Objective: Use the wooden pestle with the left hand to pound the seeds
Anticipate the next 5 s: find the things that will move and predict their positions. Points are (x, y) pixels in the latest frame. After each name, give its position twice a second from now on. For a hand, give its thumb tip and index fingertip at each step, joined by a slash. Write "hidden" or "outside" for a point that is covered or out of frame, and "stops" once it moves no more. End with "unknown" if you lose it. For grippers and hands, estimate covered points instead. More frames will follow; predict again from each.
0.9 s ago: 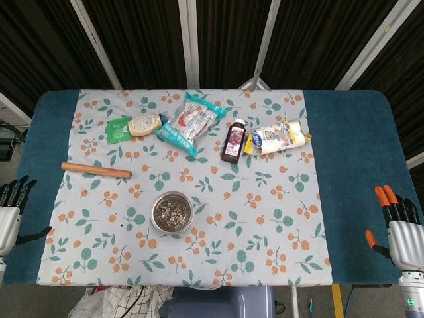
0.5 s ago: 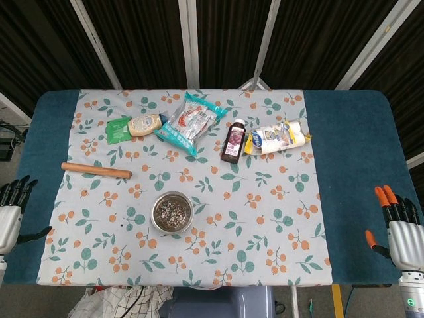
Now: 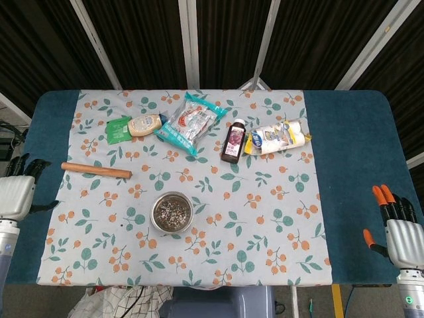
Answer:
wooden pestle: (97, 170) (97, 170) (97, 170) (97, 170) (97, 170) (96, 171) (99, 177) (107, 176) (131, 172) (156, 183) (171, 197)
left robot hand: (58, 202)/(50, 164) (86, 187)/(86, 157) (105, 184)/(105, 159) (118, 184)/(118, 164) (124, 182)/(123, 167) (123, 181)/(122, 168) (127, 178)/(124, 167) (134, 172)/(129, 162) (146, 171)/(140, 160) (164, 182)/(158, 170) (177, 193)/(172, 180)

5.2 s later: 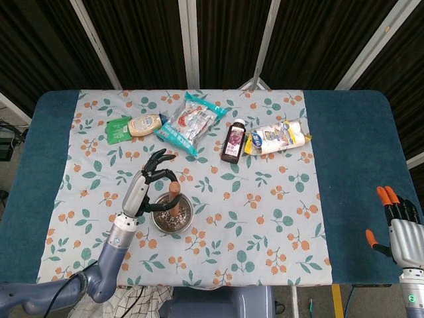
wooden pestle: (174, 200) (173, 205) (172, 208) (175, 207) (176, 206) (174, 205) (168, 198) (129, 178) (102, 179) (103, 188) (110, 183)
left robot hand: (180, 195)/(176, 182) (179, 202)/(175, 189) (179, 207)/(175, 195) (182, 206)/(178, 193) (182, 204)/(179, 192) (180, 203)/(177, 191) (180, 197)/(175, 185) (149, 178)/(142, 167) (123, 178)/(118, 167) (123, 189)/(121, 176) (124, 190)/(128, 162)

